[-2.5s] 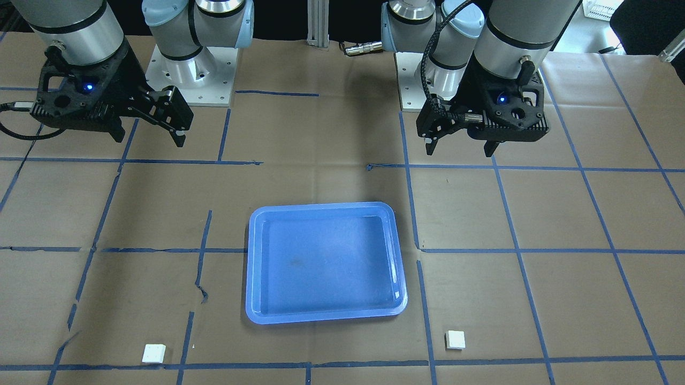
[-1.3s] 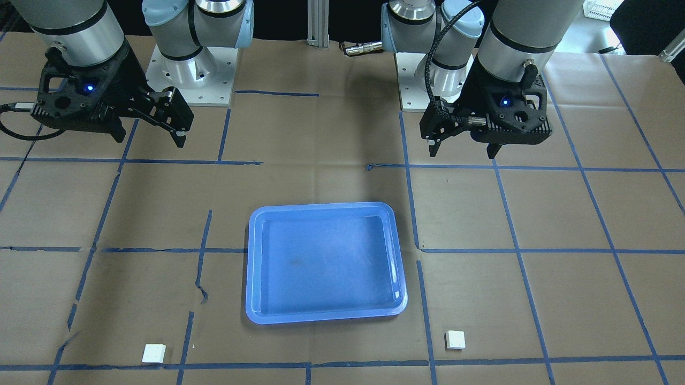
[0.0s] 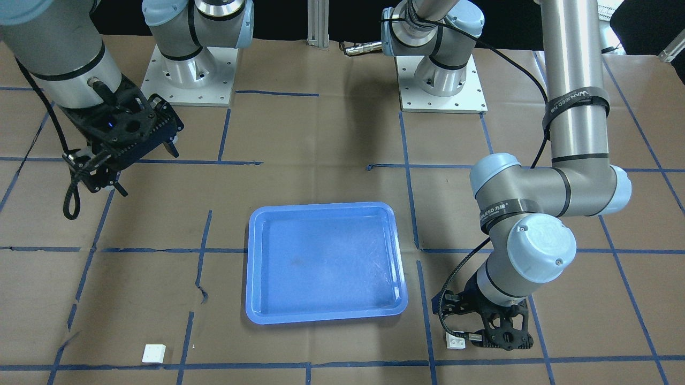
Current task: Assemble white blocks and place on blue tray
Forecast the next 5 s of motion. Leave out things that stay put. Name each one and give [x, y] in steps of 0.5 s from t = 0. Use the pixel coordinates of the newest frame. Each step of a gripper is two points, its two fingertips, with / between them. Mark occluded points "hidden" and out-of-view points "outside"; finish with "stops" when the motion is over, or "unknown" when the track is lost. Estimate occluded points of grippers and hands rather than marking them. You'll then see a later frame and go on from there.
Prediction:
white block: [455, 340] [455, 340] hidden hidden hidden [369, 274] [349, 262] [336, 253] stops
white block: [154, 354] [154, 354] [154, 354] [154, 354] [154, 354] [154, 354] [154, 354] [154, 353] [153, 351] [147, 350] [137, 350]
robot's left gripper: [484, 323]/[441, 321] [477, 335]/[437, 331] [469, 339]/[442, 336] [465, 338]/[449, 335] [423, 312]/[408, 303] [372, 278]/[365, 264] [341, 261]/[340, 247] [339, 261]/[338, 248] [339, 265]/[337, 243] [346, 259]/[341, 221] [371, 217]/[362, 176]
robot's right gripper: [170, 167]/[128, 207] [120, 225]/[94, 280] [96, 279]/[79, 338] [116, 311]/[103, 366] [137, 326]/[128, 377] [149, 326]/[140, 374] [159, 322]/[152, 365] [159, 331]/[153, 364] [158, 342]/[155, 360] [153, 345]/[149, 363] [140, 336]/[135, 355]

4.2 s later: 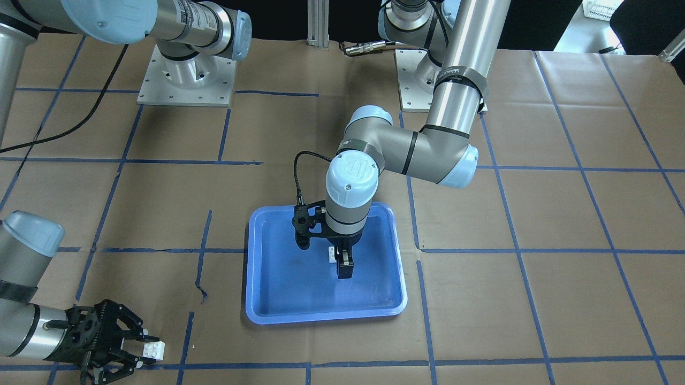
white block: [153, 351] [143, 350] [144, 337] [164, 297] [220, 283] [277, 269] [317, 259] [322, 256] stops
robot's left gripper: [341, 268]/[337, 238] [351, 247]/[345, 207] [386, 201]/[373, 159] [438, 171]/[408, 133] [461, 157]/[412, 139] [488, 152]/[436, 149] [493, 150]/[441, 148] stops
robot's right gripper: [157, 343]/[154, 361] [148, 345]/[144, 363] [143, 324]/[138, 344] [187, 282]/[183, 300] [260, 267]/[257, 283] [306, 254]/[304, 268] [320, 254]/[319, 267] [326, 251]/[325, 264] stops

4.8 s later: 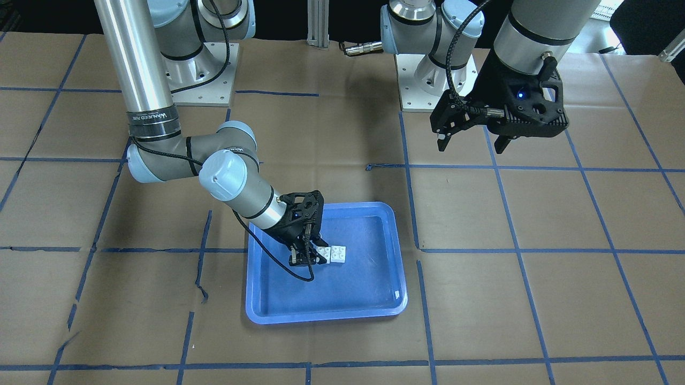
robot's right gripper: [326, 249]/[325, 262] [326, 248]/[325, 261] [327, 247]/[326, 260] [327, 247]/[326, 260] [328, 245]/[325, 262] [327, 239]/[323, 269] [318, 241]/[311, 278] [270, 238]/[253, 279] [214, 214]/[180, 251] [188, 178]/[136, 196] [182, 141]/[126, 142]

